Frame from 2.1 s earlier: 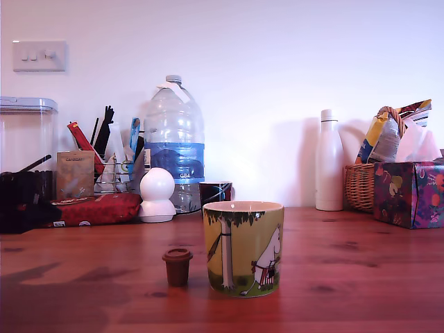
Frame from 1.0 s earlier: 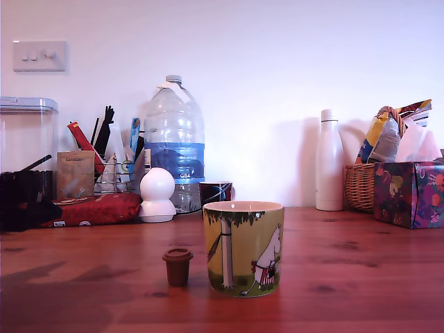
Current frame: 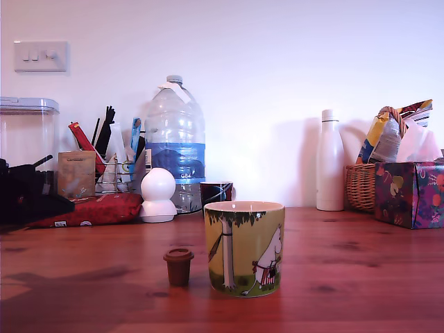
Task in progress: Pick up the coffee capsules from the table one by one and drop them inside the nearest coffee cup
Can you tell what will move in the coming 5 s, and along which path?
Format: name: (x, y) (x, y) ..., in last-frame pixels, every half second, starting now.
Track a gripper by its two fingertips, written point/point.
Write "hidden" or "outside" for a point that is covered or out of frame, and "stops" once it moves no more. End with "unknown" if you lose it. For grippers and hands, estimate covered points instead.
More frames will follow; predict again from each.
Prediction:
brown coffee capsule: (178, 267) (178, 267) (178, 267) (178, 267) (178, 267) (178, 267) (178, 267) (178, 267) (178, 267) (170, 253) (155, 230)
gripper: (69, 210)/(69, 210) (59, 226)/(59, 226) (105, 222)/(105, 222) (105, 240)/(107, 240) (112, 255)/(130, 259) (110, 263)/(135, 270) (134, 279)/(159, 290) (156, 270)/(180, 279) (164, 274)/(184, 281) (173, 278)/(180, 281) (152, 253)/(159, 254)

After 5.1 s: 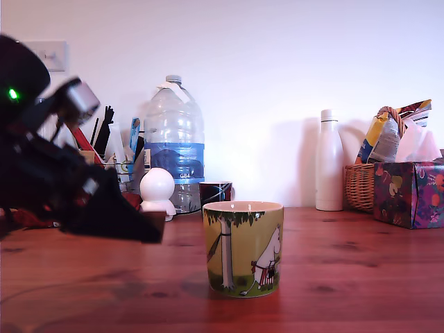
brown coffee capsule: (153, 225) (137, 146) (184, 107) (225, 139) (238, 179) (236, 191) hidden hidden hidden hidden hidden
gripper: (147, 243)/(154, 243) (133, 164)/(139, 161) (178, 122)/(184, 117) (227, 160)/(234, 156) (226, 208)/(234, 207) (226, 208)/(234, 207) (223, 206)/(240, 204) (222, 187)/(244, 183) (210, 140)/(213, 137) (142, 131)/(142, 131) (127, 159)/(127, 159)

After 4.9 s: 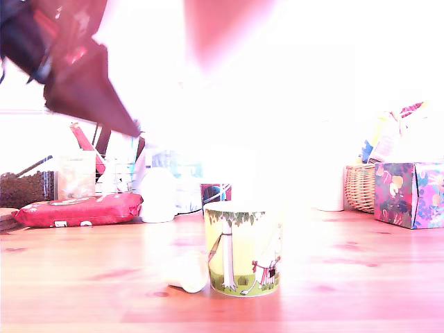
cream coffee capsule: (186, 272) (183, 273) (181, 274) stops
gripper: (131, 149)/(131, 149) (145, 153)/(146, 153) (174, 140)/(174, 140) (157, 185)/(157, 185) (105, 192)/(105, 192) (100, 201)/(104, 200) (93, 226)/(115, 221) (110, 233)/(149, 228) (120, 250)/(161, 244) (140, 275)/(185, 271) (147, 278)/(193, 275)

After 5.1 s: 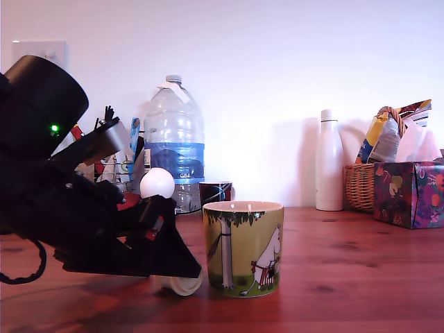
cream coffee capsule: (180, 275) (178, 274) (172, 262) (160, 233) (148, 203) (163, 191) (196, 191) (229, 190) (236, 189) hidden hidden
gripper: (146, 278)/(193, 276) (156, 281)/(194, 280) (163, 284)/(186, 283) (142, 281)/(162, 285) (131, 212)/(150, 210) (148, 168)/(167, 162) (200, 158)/(221, 151) (223, 198)/(244, 196) (223, 202)/(244, 201) (226, 195)/(256, 193) (228, 194)/(253, 193)

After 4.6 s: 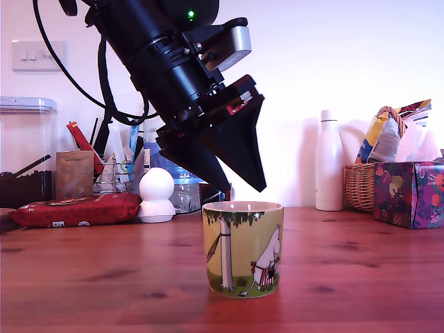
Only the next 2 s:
gripper: (224, 195)/(259, 193) (230, 190)/(251, 189) (237, 115)/(237, 115) (157, 111)/(157, 111) (41, 134)/(41, 134)

